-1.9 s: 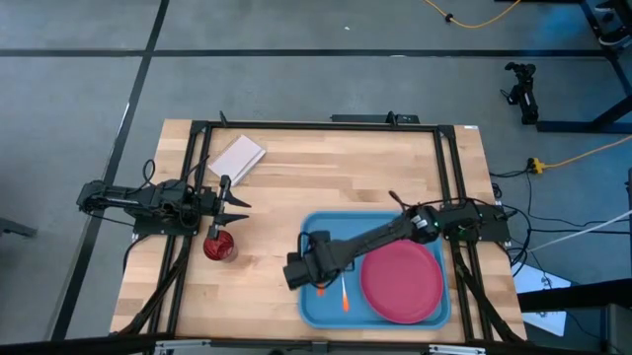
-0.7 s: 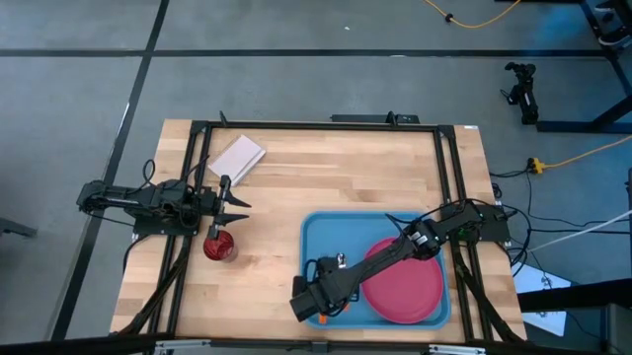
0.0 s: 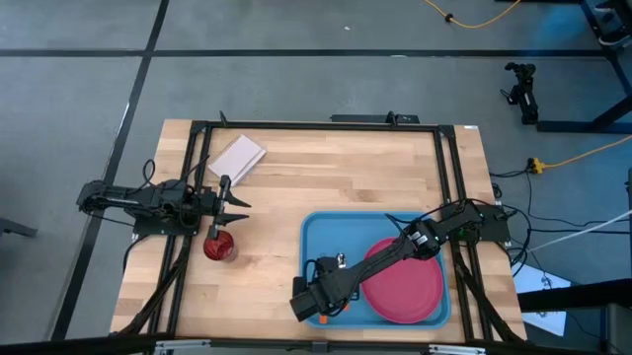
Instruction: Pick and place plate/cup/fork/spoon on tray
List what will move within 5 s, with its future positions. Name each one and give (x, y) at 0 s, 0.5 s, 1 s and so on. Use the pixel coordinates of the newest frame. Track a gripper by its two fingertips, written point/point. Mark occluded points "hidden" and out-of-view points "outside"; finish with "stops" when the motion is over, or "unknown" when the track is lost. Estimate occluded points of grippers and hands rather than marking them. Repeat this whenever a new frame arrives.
robot's right gripper: (322, 289)/(325, 289) (322, 289)/(325, 289) (303, 257)/(305, 256) (311, 233)/(313, 232) (309, 217)/(311, 215) (298, 227)/(300, 225) (254, 231)/(255, 229) (234, 246)/(234, 246) (251, 230)/(251, 230) (266, 222)/(266, 222) (247, 223)/(247, 223)

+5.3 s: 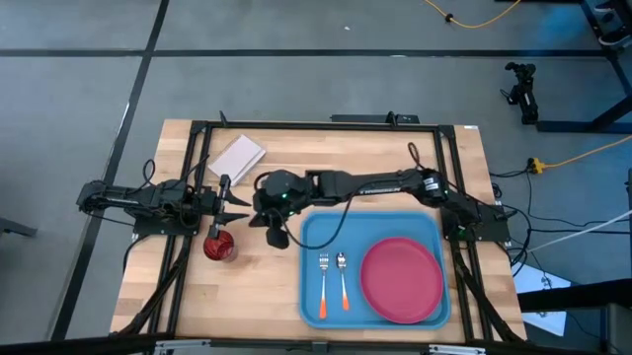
robot's left gripper: (251, 206)/(250, 215) (251, 206)/(250, 215) (252, 200)/(251, 208) (252, 200)/(251, 208) (252, 200)/(251, 208) (252, 200)/(251, 208) (252, 200)/(251, 208) (252, 200)/(251, 208) (252, 200)/(251, 208) (246, 190)/(245, 198) (234, 178)/(230, 184)
robot's right gripper: (249, 226)/(249, 225) (290, 188)/(290, 188) (355, 170)/(355, 169) (387, 187)/(387, 187) (391, 195)/(391, 194) (390, 204)/(390, 203) (398, 204)/(398, 203) stops

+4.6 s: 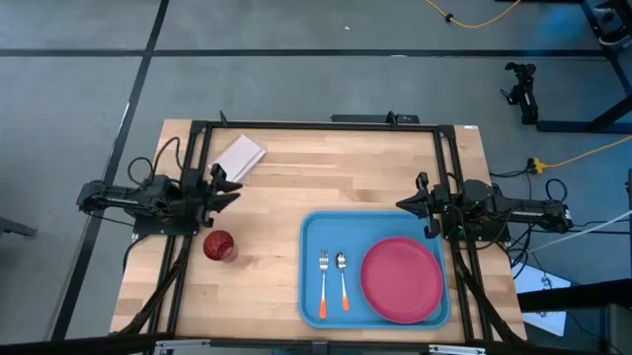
red translucent cup: (220, 247) (220, 247) (220, 247) (220, 247) (220, 247) (220, 247) (232, 245) (273, 237) (332, 223) (345, 229) (346, 234)
robot's left gripper: (243, 186)/(241, 193) (232, 177)/(227, 183) (241, 194)/(242, 201) (215, 221)/(215, 229) (219, 228)/(219, 236) (226, 231)/(226, 239) (231, 237)/(231, 237) (275, 217)/(275, 217) (337, 204)/(337, 204) (349, 216)/(349, 216) (349, 226)/(349, 226)

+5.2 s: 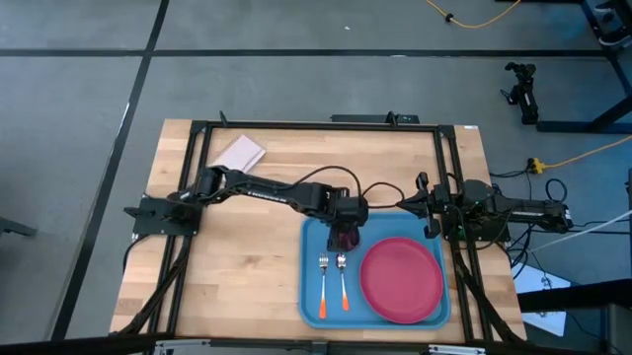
robot's left gripper: (349, 226)/(349, 226) (350, 223)/(349, 225) (353, 219)/(353, 224) (359, 212)/(358, 219) (312, 202)/(312, 209) (283, 207)/(283, 214) (270, 207)/(270, 214) (255, 210)/(254, 216) (250, 210)/(248, 217) stops

